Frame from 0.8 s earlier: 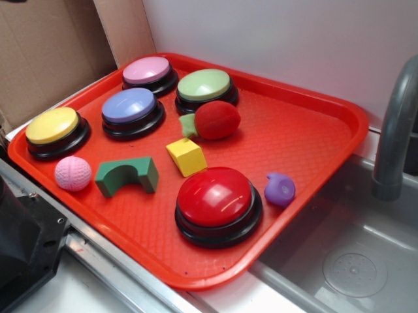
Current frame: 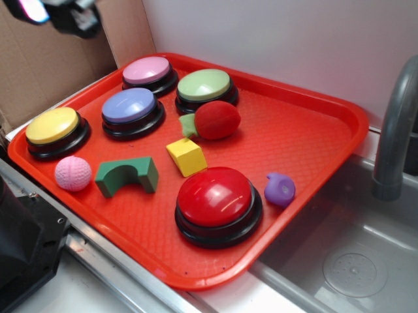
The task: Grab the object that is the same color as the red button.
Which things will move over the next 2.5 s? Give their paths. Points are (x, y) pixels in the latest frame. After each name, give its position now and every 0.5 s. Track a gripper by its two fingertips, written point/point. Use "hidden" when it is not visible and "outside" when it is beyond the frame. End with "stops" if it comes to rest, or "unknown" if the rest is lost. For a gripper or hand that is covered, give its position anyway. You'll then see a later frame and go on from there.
red plush strawberry with green leaves: (212, 121) (212, 121) (212, 121) (213, 119) (208, 103) (203, 91)
robot's right gripper: (40, 22)/(77, 30) (145, 68)/(190, 78) (189, 102)/(230, 117) (204, 119)/(243, 135) (208, 120)/(236, 132) (191, 83)/(218, 90)

